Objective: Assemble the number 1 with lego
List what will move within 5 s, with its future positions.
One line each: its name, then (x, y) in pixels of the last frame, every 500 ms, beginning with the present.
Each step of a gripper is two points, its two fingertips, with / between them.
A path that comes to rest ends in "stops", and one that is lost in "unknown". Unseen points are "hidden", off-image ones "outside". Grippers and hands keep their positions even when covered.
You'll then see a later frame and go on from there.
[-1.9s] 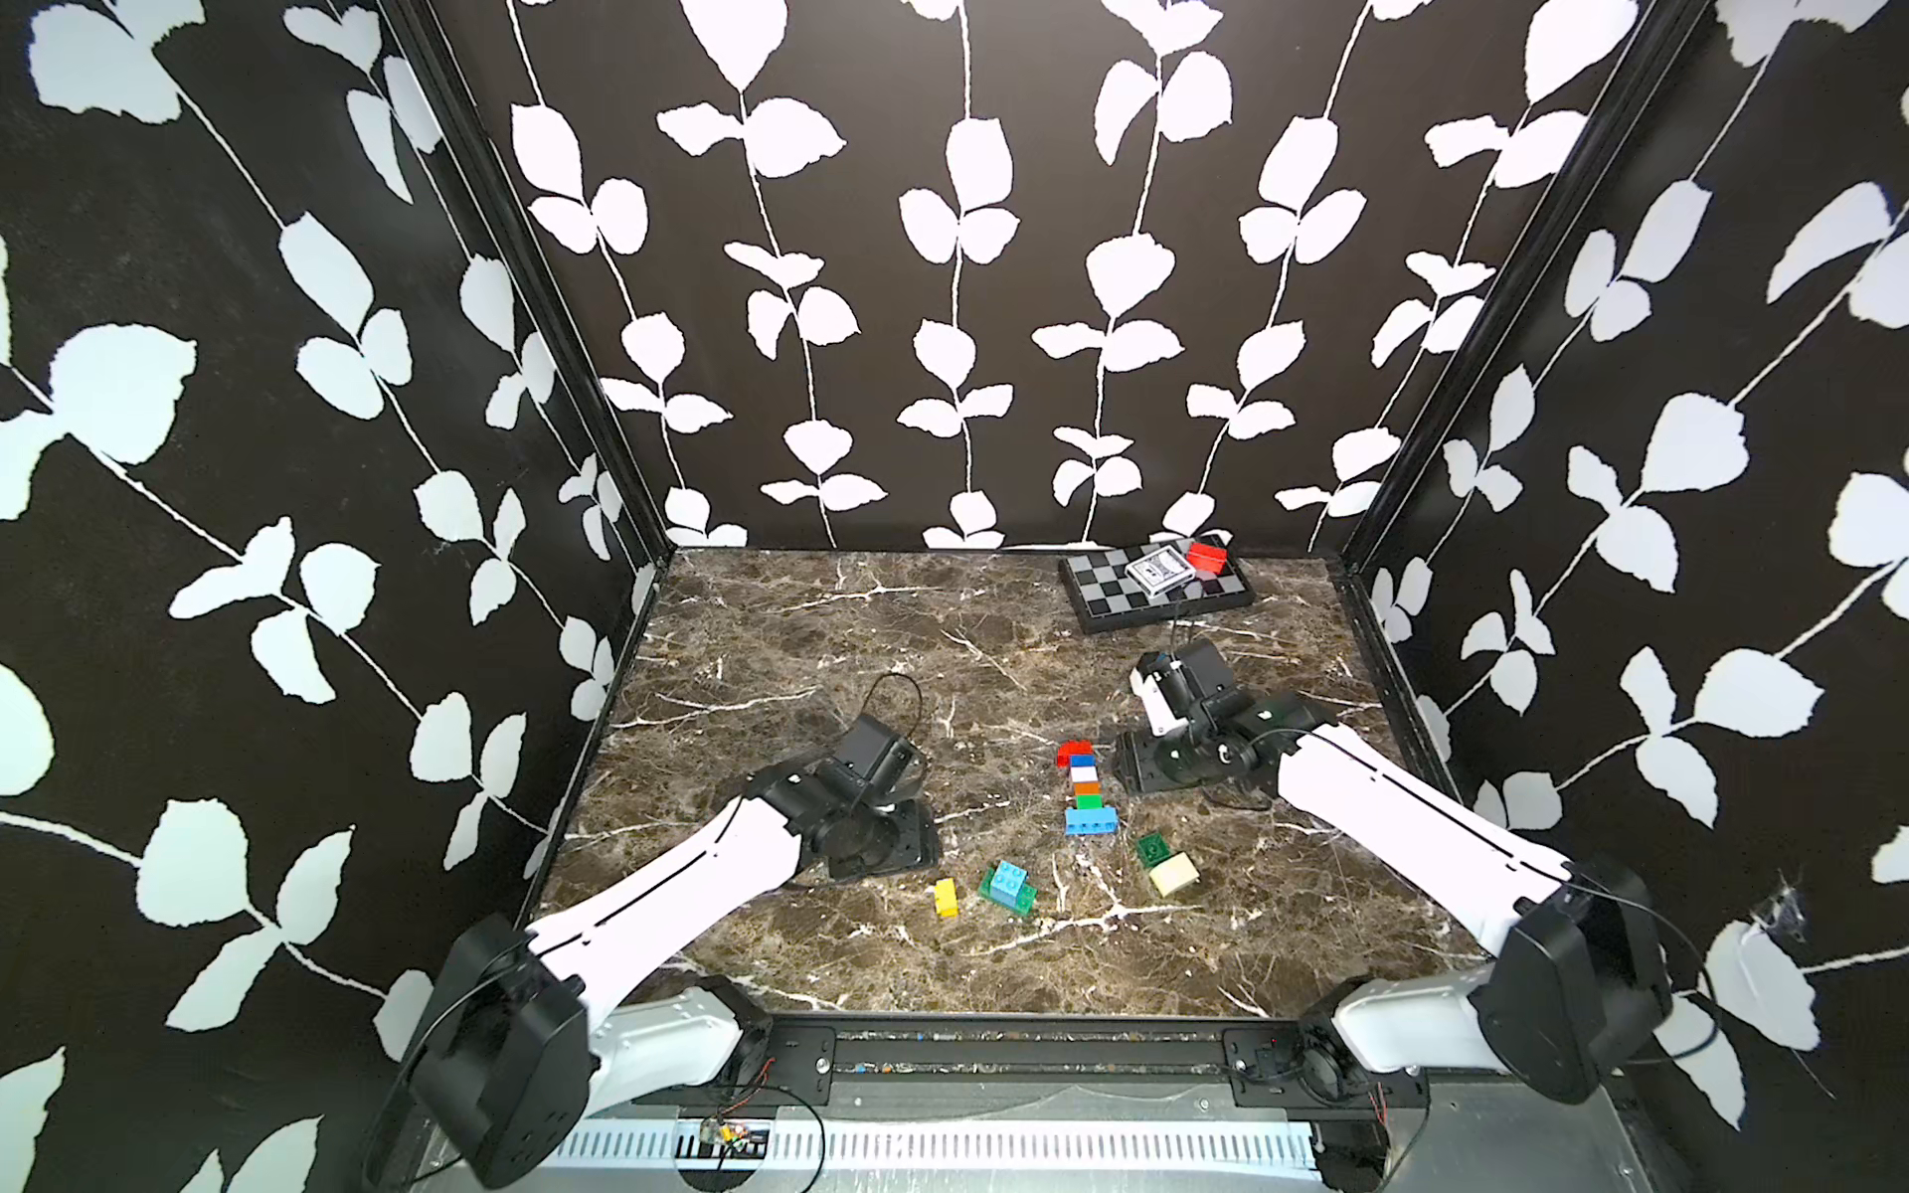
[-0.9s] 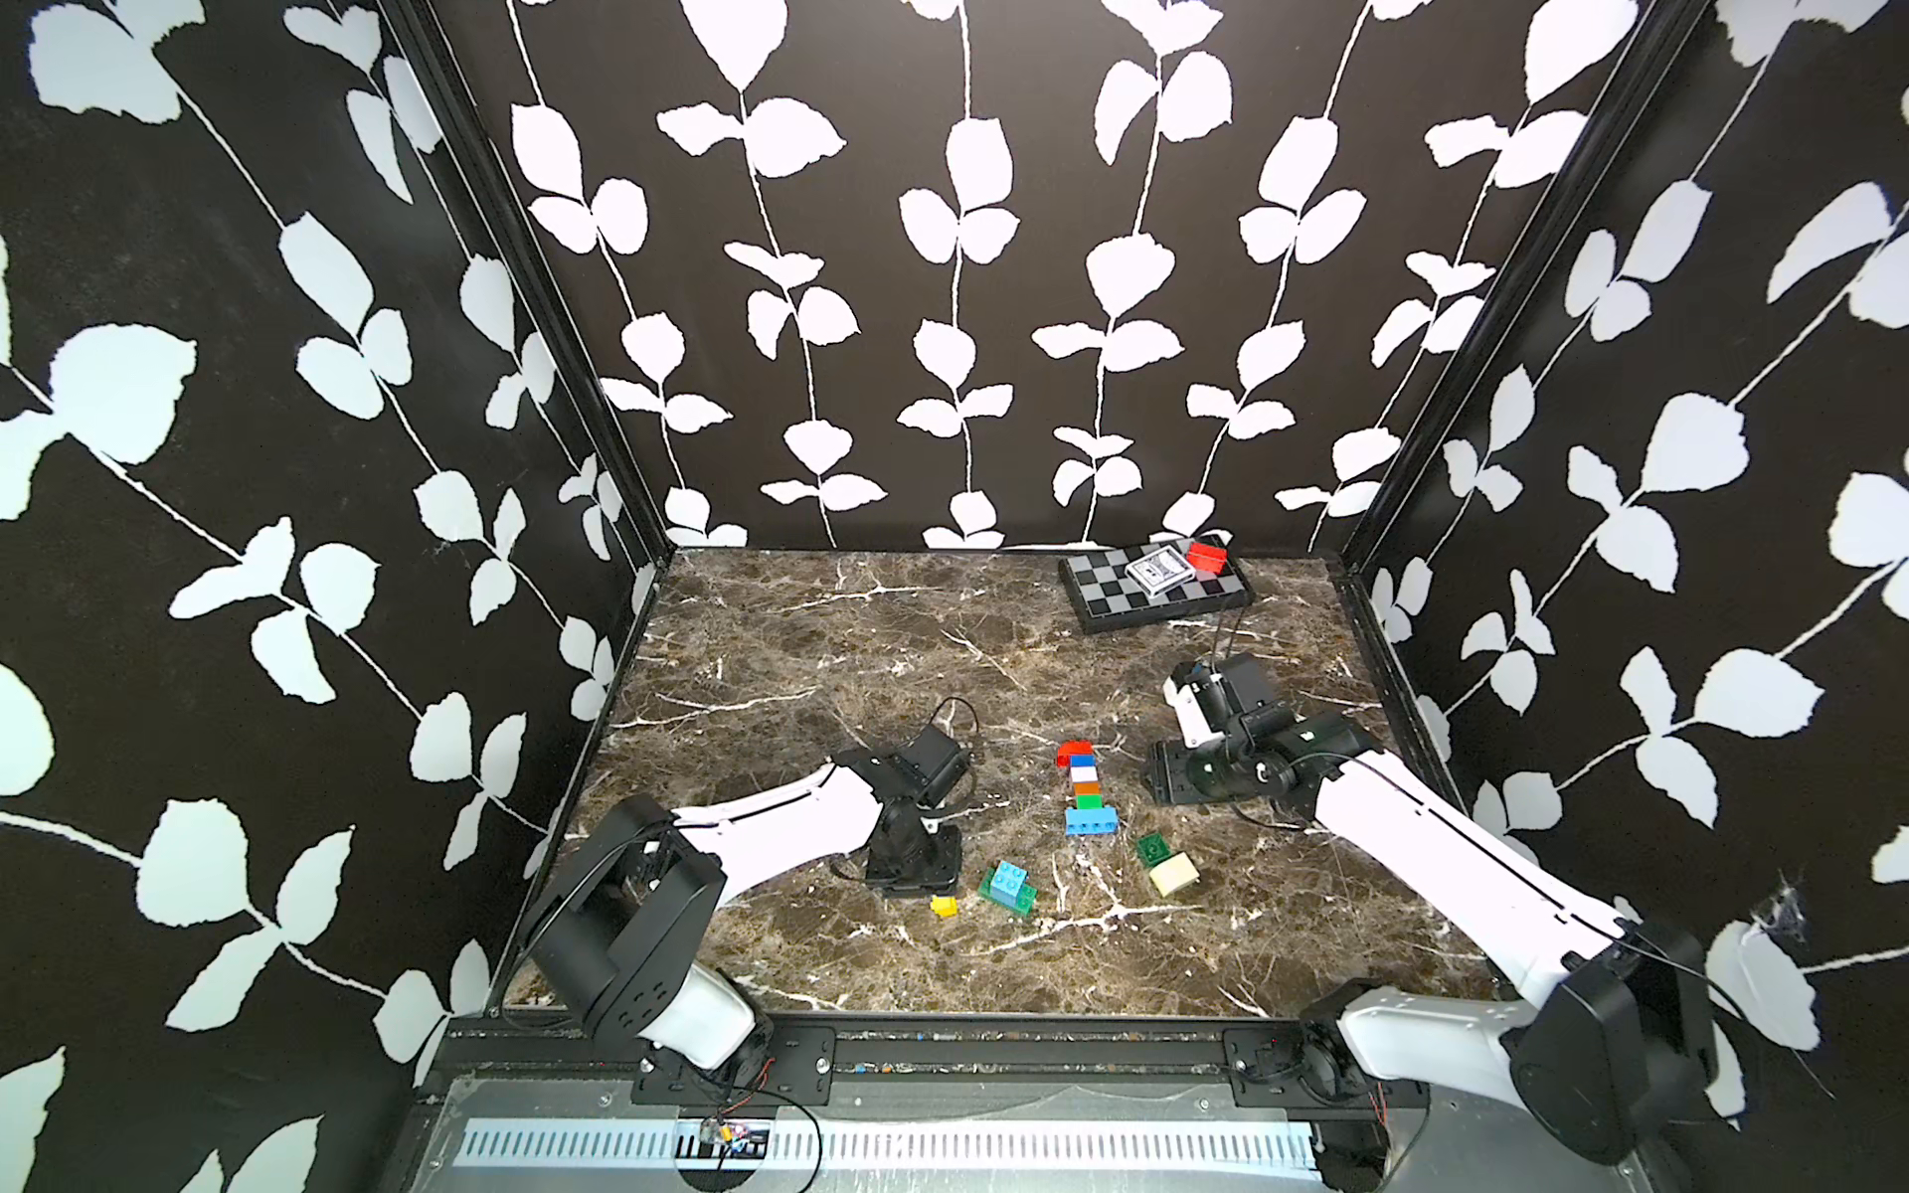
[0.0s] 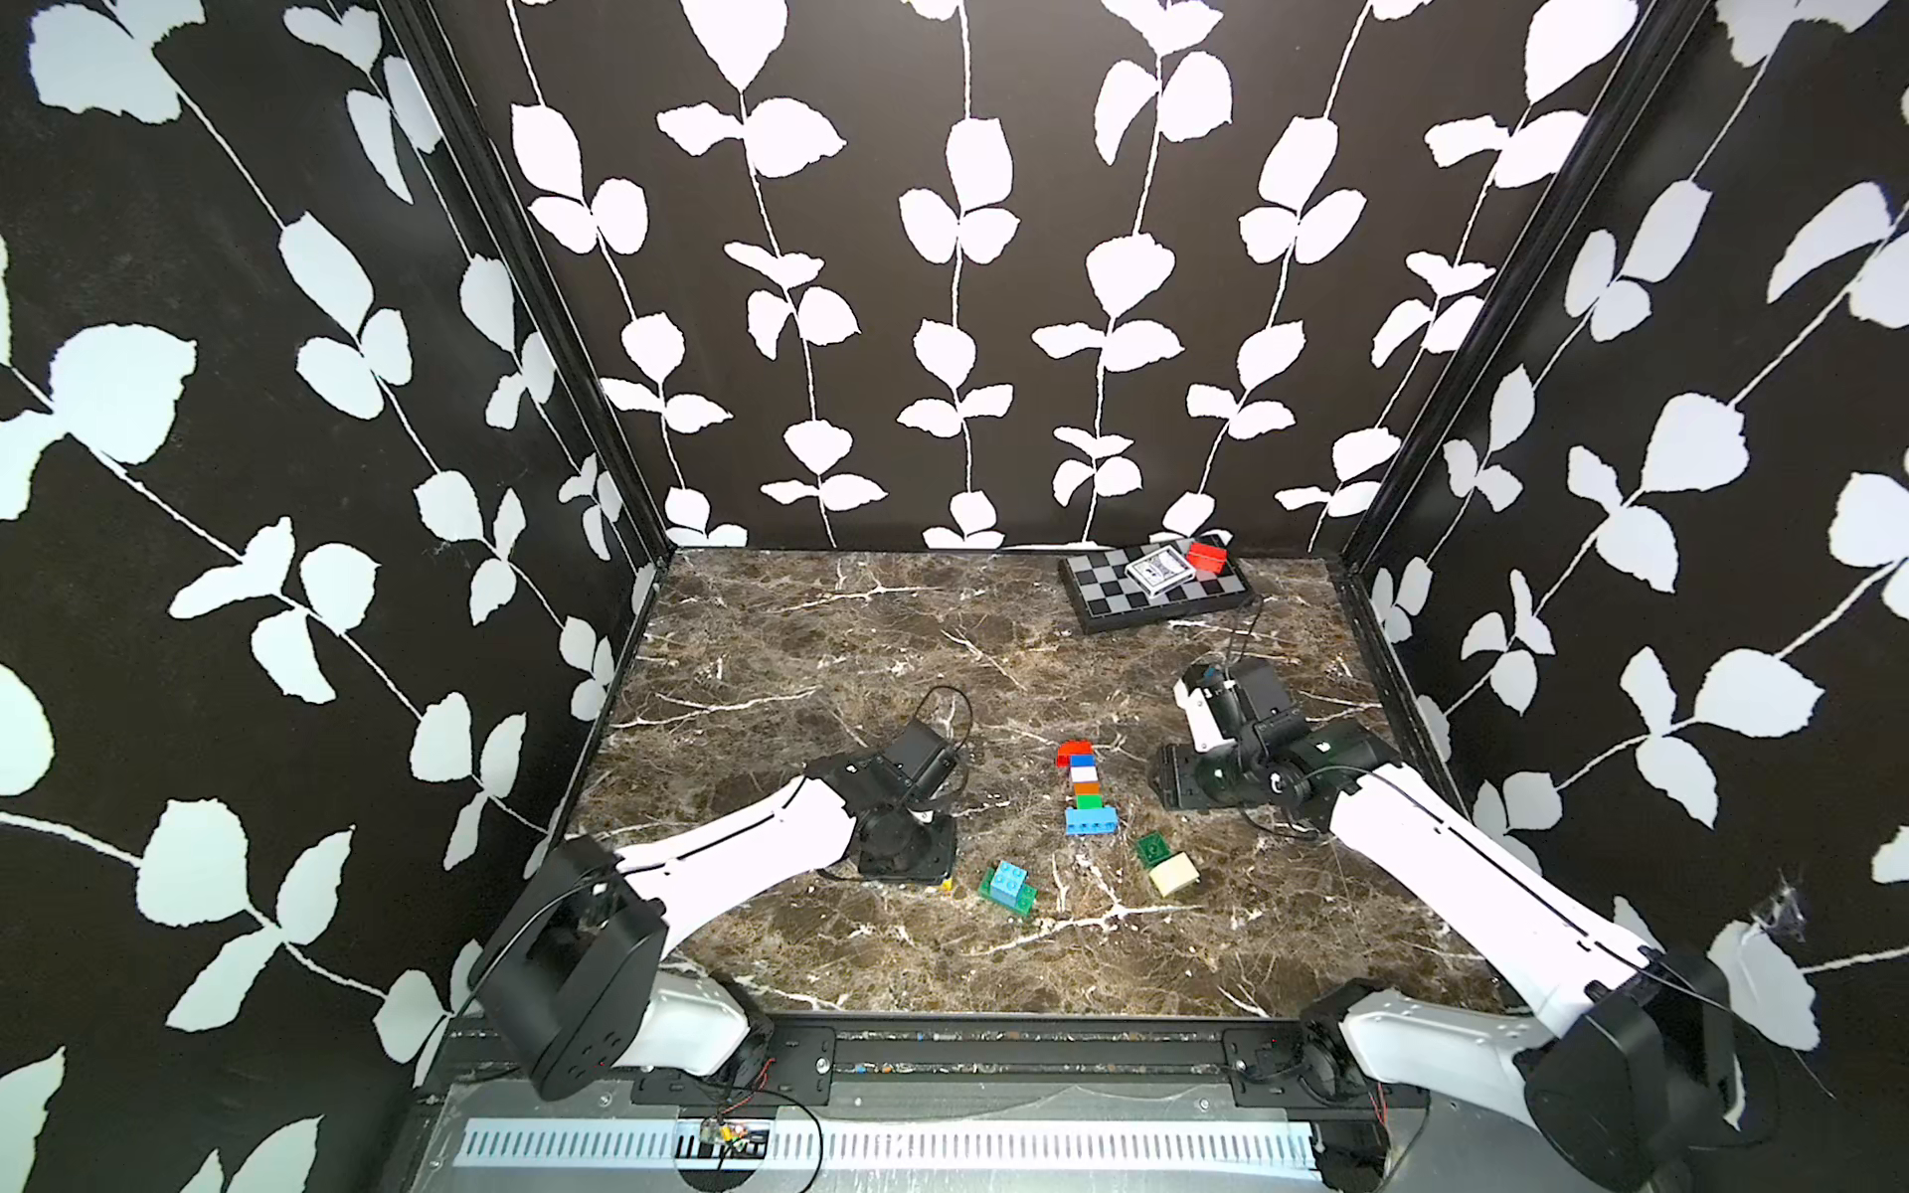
robot's left gripper: (930, 872)/(947, 873) (929, 793)/(947, 797) (992, 738)/(1002, 756) (1032, 727)/(1034, 748) (1033, 728)/(1035, 749) (1023, 720)/(1027, 740) (985, 730)/(994, 747) (920, 761)/(929, 774) (935, 774)/(948, 794) (949, 784)/(965, 809) (946, 760)/(976, 797)
robot's right gripper: (1151, 780)/(1195, 778) (1134, 784)/(1173, 781) (1088, 755)/(1123, 756) (1054, 731)/(1088, 731) (1017, 738)/(1051, 735) (1009, 734)/(1031, 733) (1094, 719)/(1136, 732) (1151, 740)/(1196, 755) (1163, 741)/(1207, 756) stops

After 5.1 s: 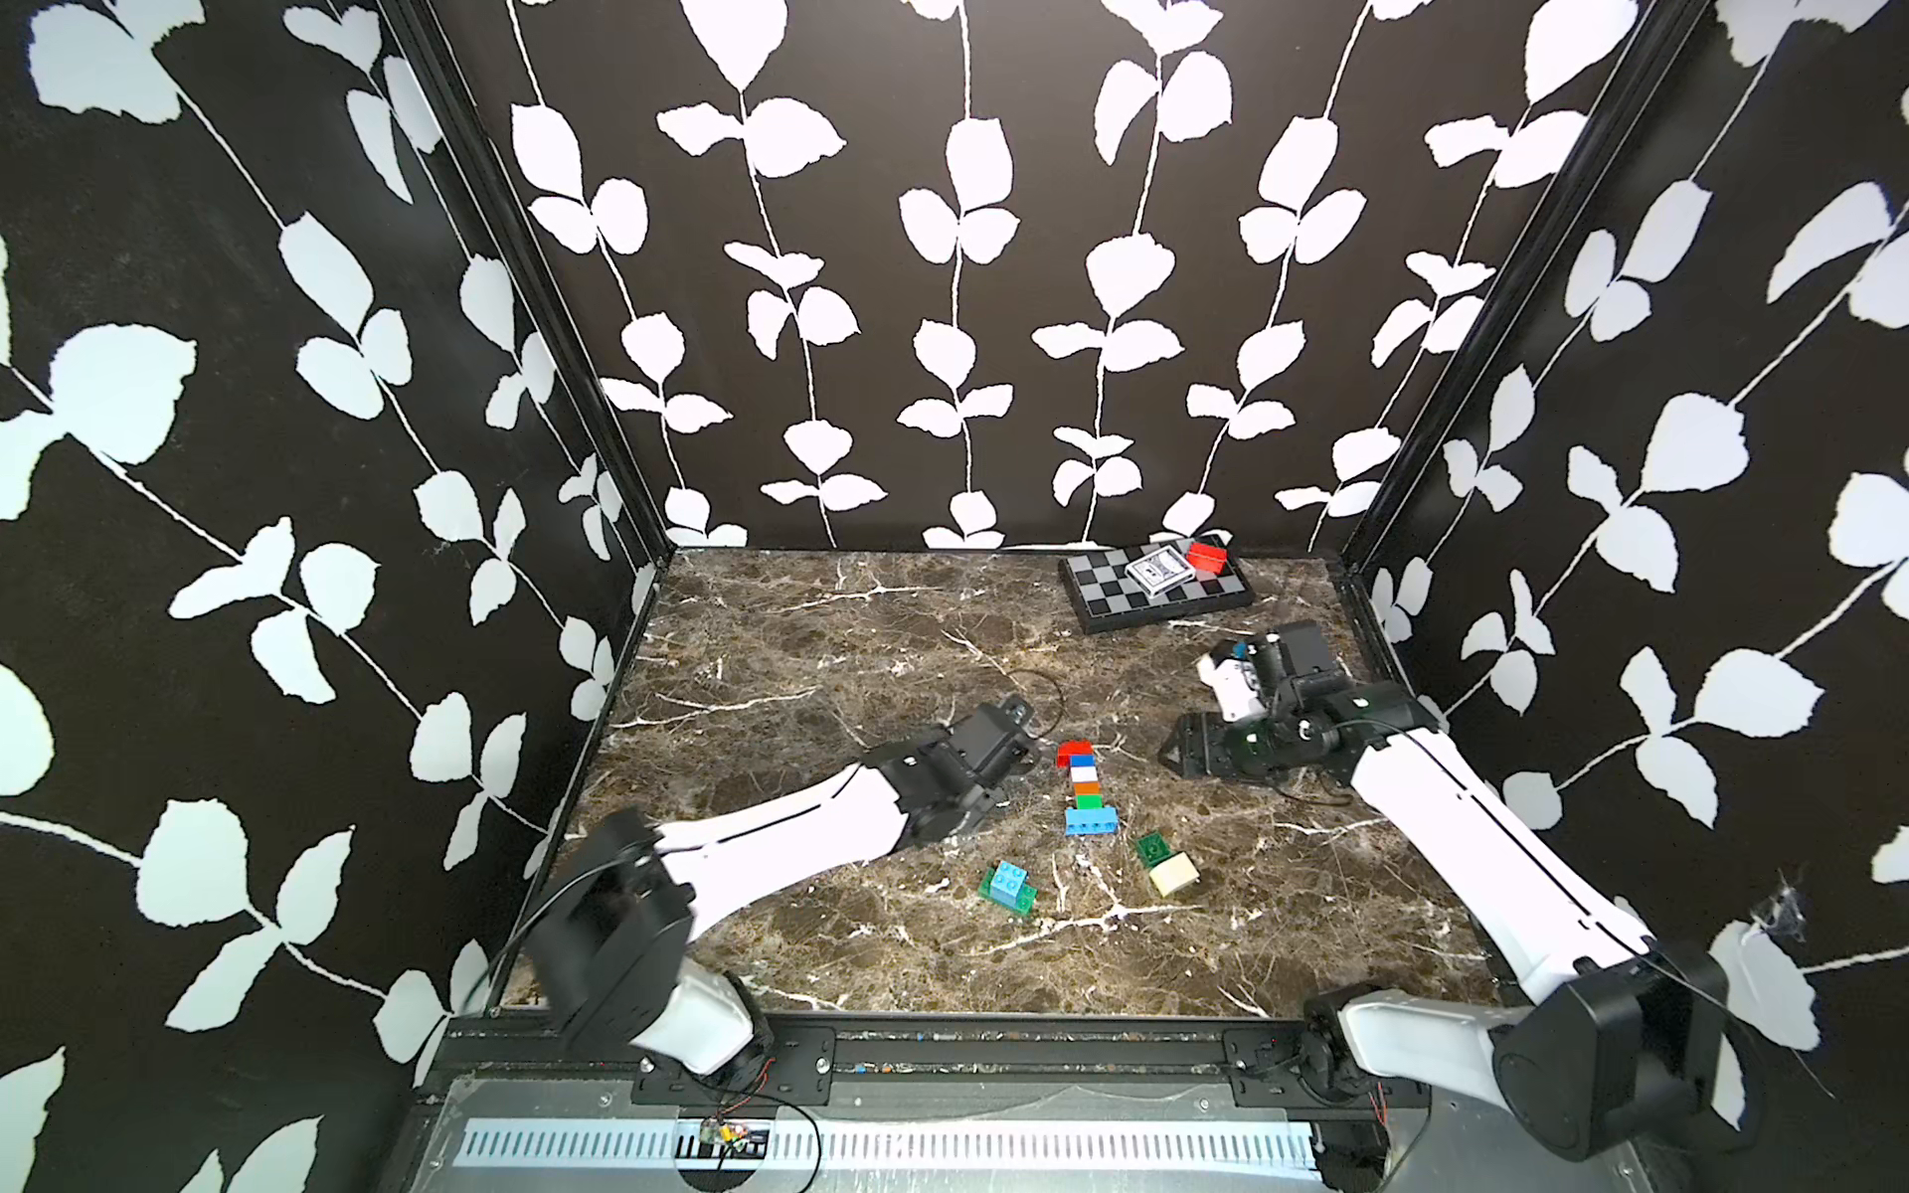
yellow lego brick: hidden (958, 799) (958, 799) hidden hidden hidden (987, 761) (975, 761) (953, 761) (944, 761) (953, 782)
robot's left gripper: (938, 747)/(974, 781) (796, 743)/(859, 731) (778, 798)/(834, 767) (786, 805)/(841, 775) (786, 805)/(841, 775) (789, 795)/(845, 770) (886, 749)/(931, 748) (937, 746)/(968, 746) (950, 753)/(970, 753) (953, 757)/(967, 757) (966, 769)/(980, 786)
robot's right gripper: (1160, 758)/(1208, 764) (997, 796)/(1038, 761) (953, 812)/(988, 775) (938, 814)/(968, 784) (944, 809)/(966, 788) (949, 805)/(964, 789) (983, 771)/(991, 745) (970, 778)/(974, 750) (948, 781)/(952, 752) (941, 784)/(947, 749) (1084, 747)/(1119, 719)

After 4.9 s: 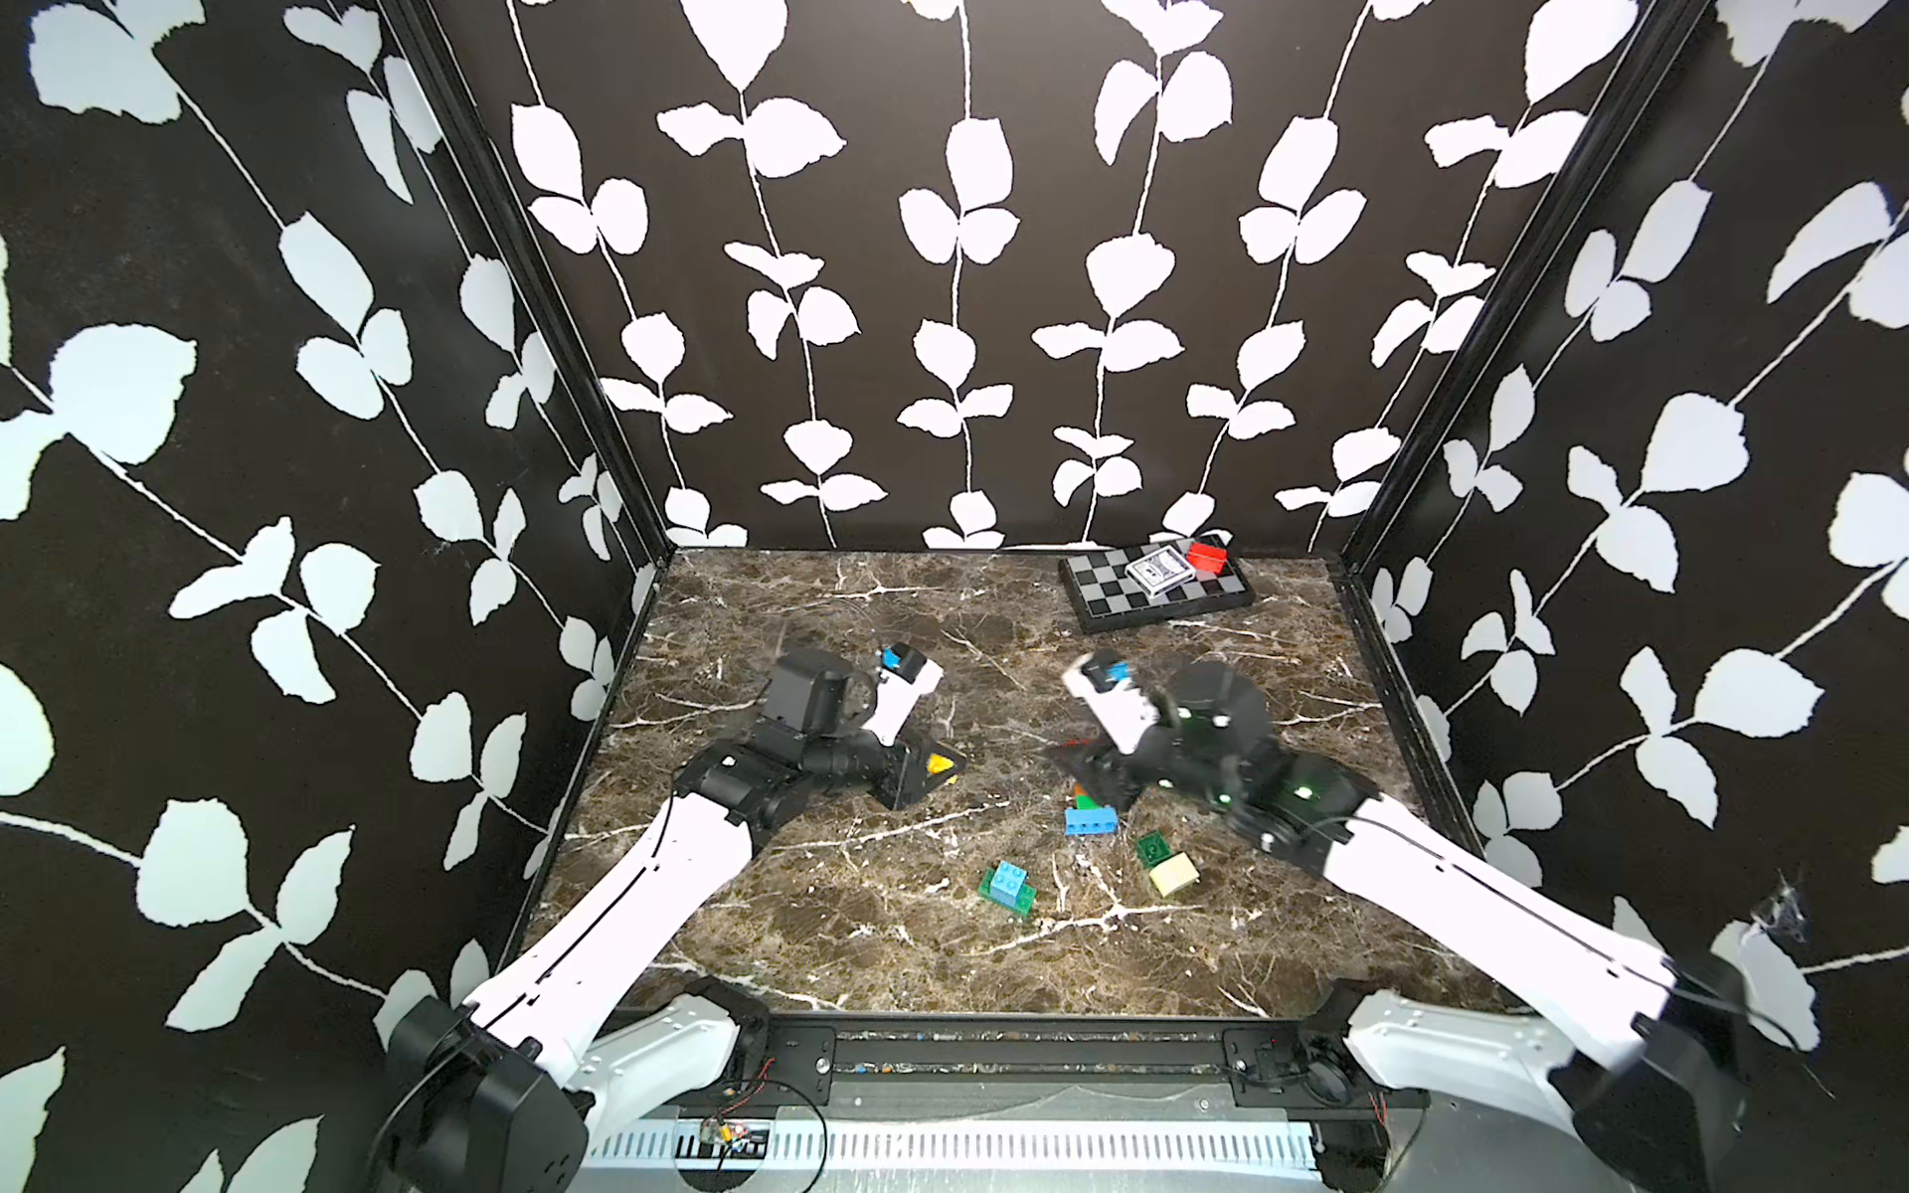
yellow lego brick: (937, 764) (1020, 856) hidden hidden hidden hidden hidden hidden hidden hidden hidden
robot's left gripper: (945, 752)/(962, 762) (1028, 844)/(1020, 871) (1021, 879)/(1008, 901) stops
robot's right gripper: (1039, 756)/(1070, 718) (1147, 767)/(1188, 751) (1167, 775)/(1209, 760) stops

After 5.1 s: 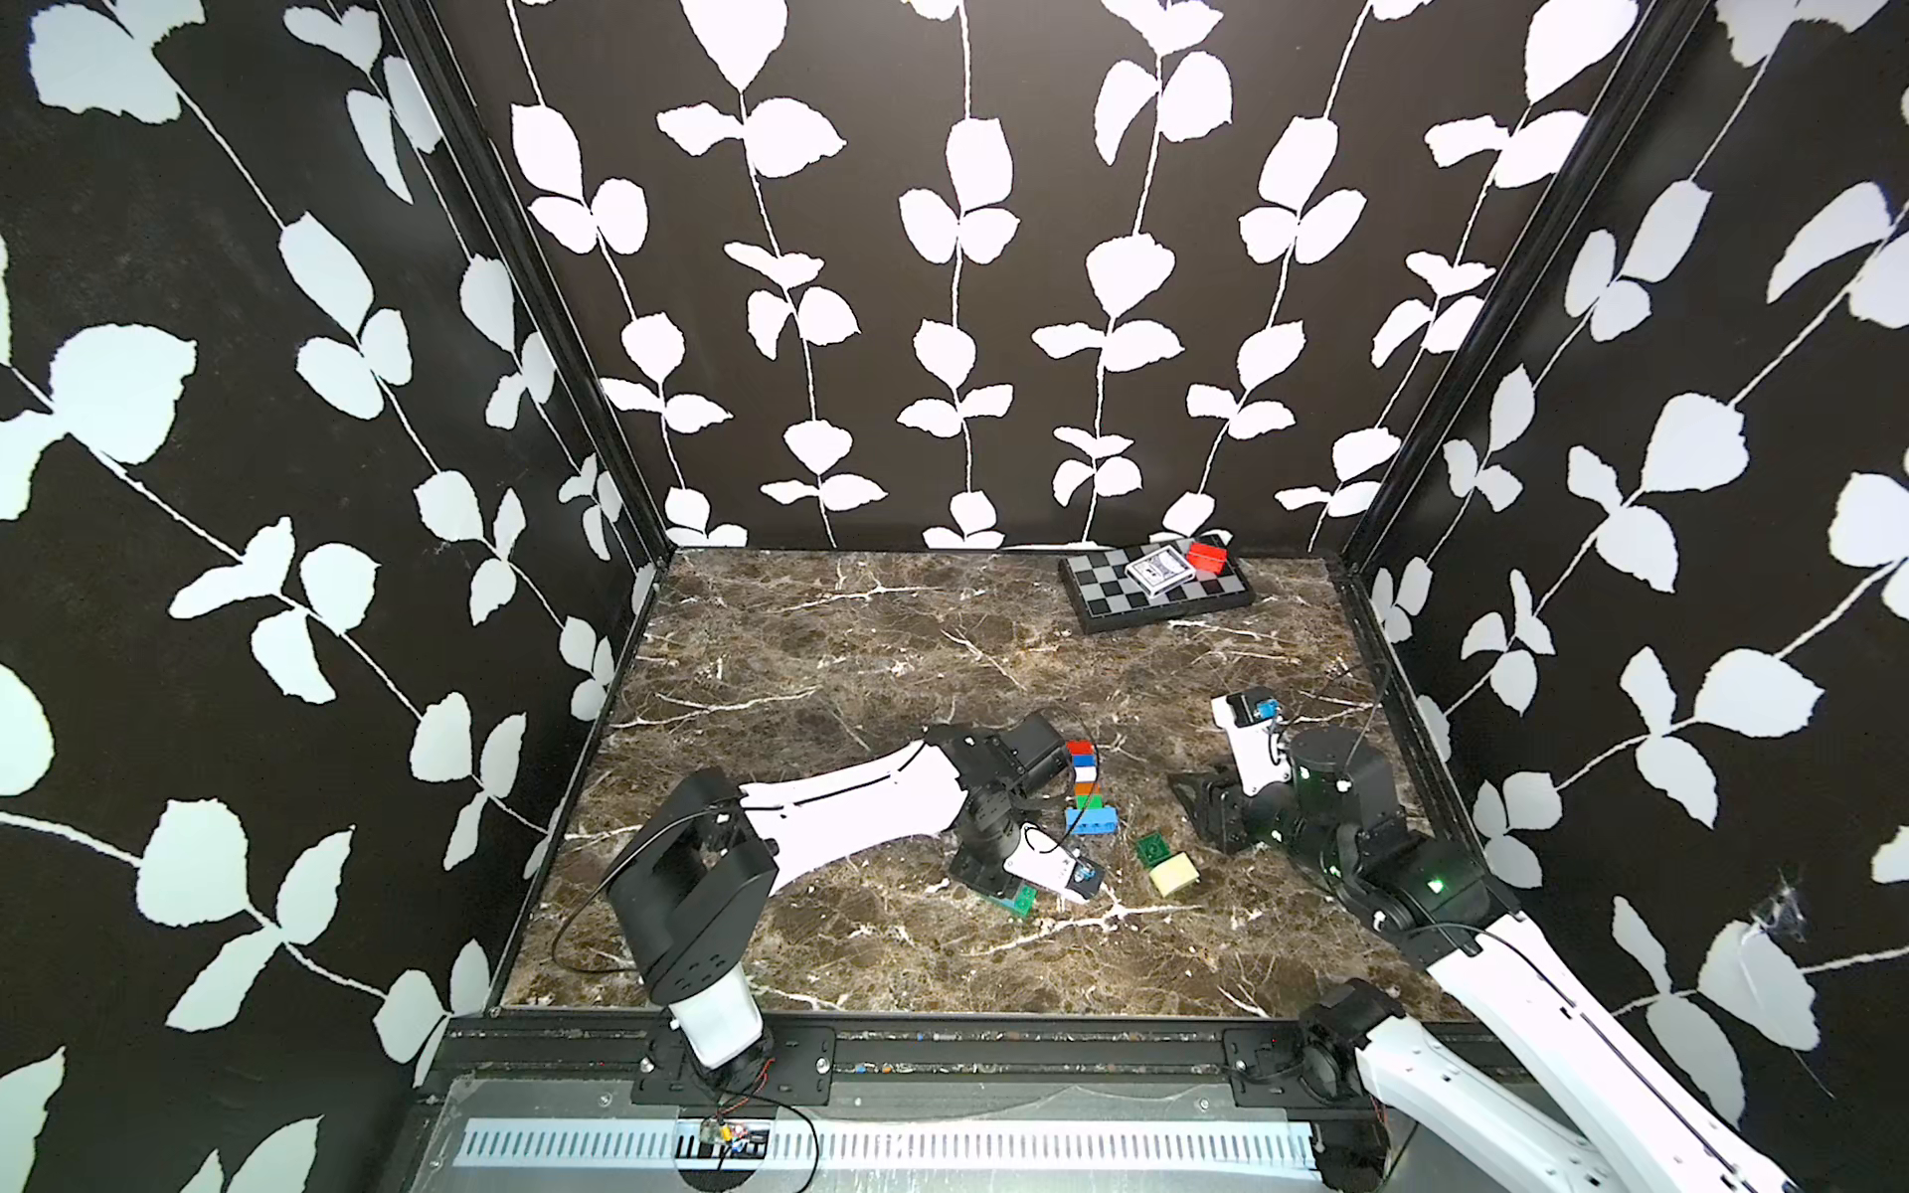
dark green lego brick: (1151, 850) (1151, 850) (1151, 850) (1151, 850) (1151, 850) hidden hidden (1095, 746) (1071, 722) stops
robot's left gripper: (1019, 868)/(1008, 892) (1020, 870)/(1009, 894) (1028, 842)/(1007, 907) (969, 714)/(1016, 777) (888, 706)/(961, 728) (885, 707)/(958, 725) (884, 706)/(957, 724) (930, 678)/(989, 729) (1045, 687)/(1058, 778) (1069, 690)/(1078, 755) (1071, 695)/(1082, 748)
robot's right gripper: (1170, 779)/(1211, 763) (1168, 780)/(1209, 764) (1167, 782)/(1209, 766) (1155, 821)/(1194, 805) (1135, 841)/(1179, 821) (1136, 856)/(1170, 838) (1139, 857)/(1159, 847) (1117, 786)/(1135, 780) (1061, 718)/(1067, 718) stops

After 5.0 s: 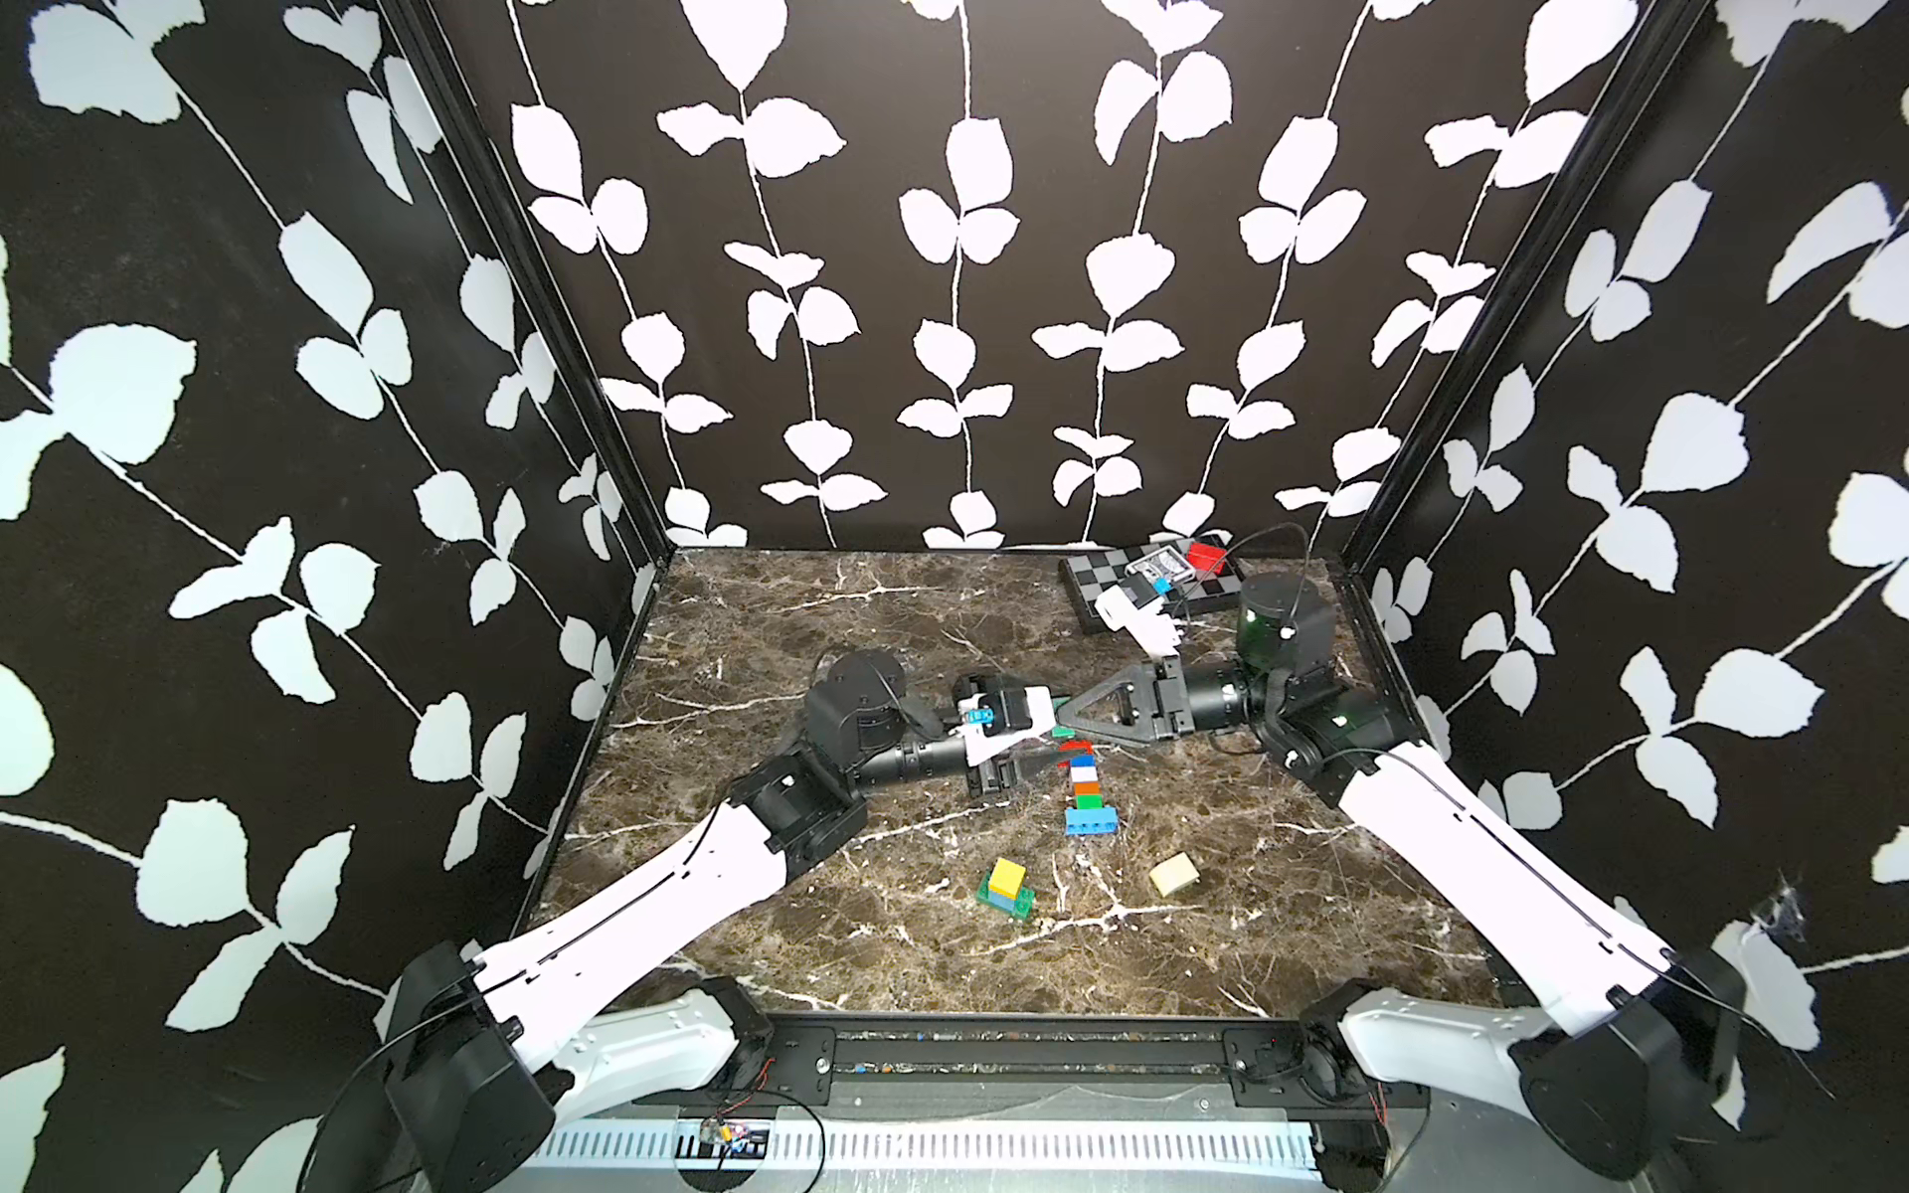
robot's left gripper: (1071, 695)/(1082, 748) (1071, 698)/(1081, 744) (1066, 694)/(1078, 745) (1065, 701)/(1073, 734) (1042, 722)/(1049, 753) (1029, 834)/(1020, 861) (1016, 869)/(1003, 894) stops
robot's right gripper: (1059, 719)/(1057, 723) (1060, 721)/(1057, 725) (1062, 718)/(1059, 722) (1060, 718)/(1058, 723) (1171, 668)/(1188, 680) (1209, 731)/(1238, 743) stops

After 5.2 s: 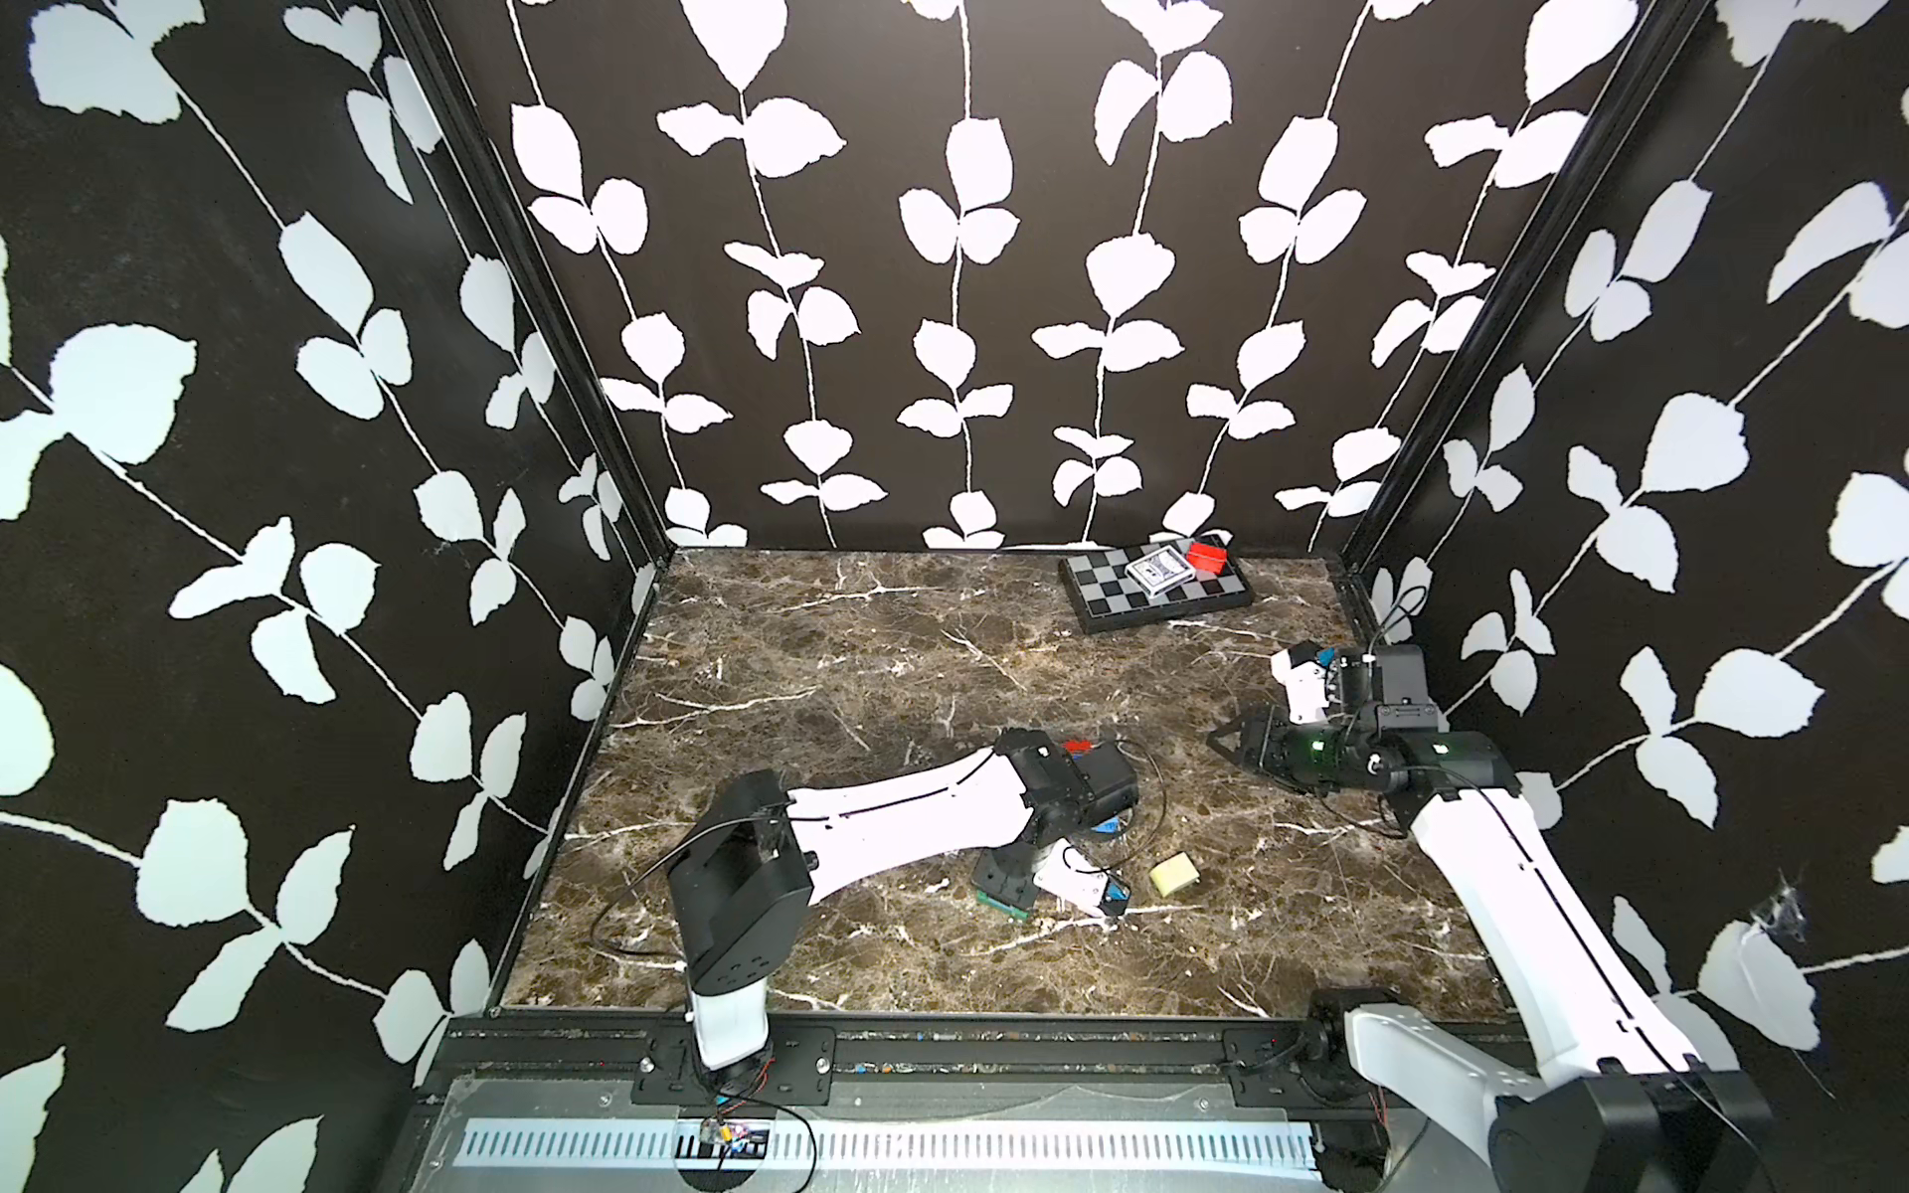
robot's left gripper: (1016, 866)/(1005, 891) (1012, 869)/(1003, 894) (1017, 868)/(1007, 894) (1029, 876)/(1021, 903) (1024, 867)/(1016, 893) (1024, 876)/(1017, 902) (1026, 871)/(1019, 898) (1030, 868)/(1024, 895) (1029, 872)/(1023, 899) (1031, 875)/(1023, 910) (1052, 842)/(1041, 906)

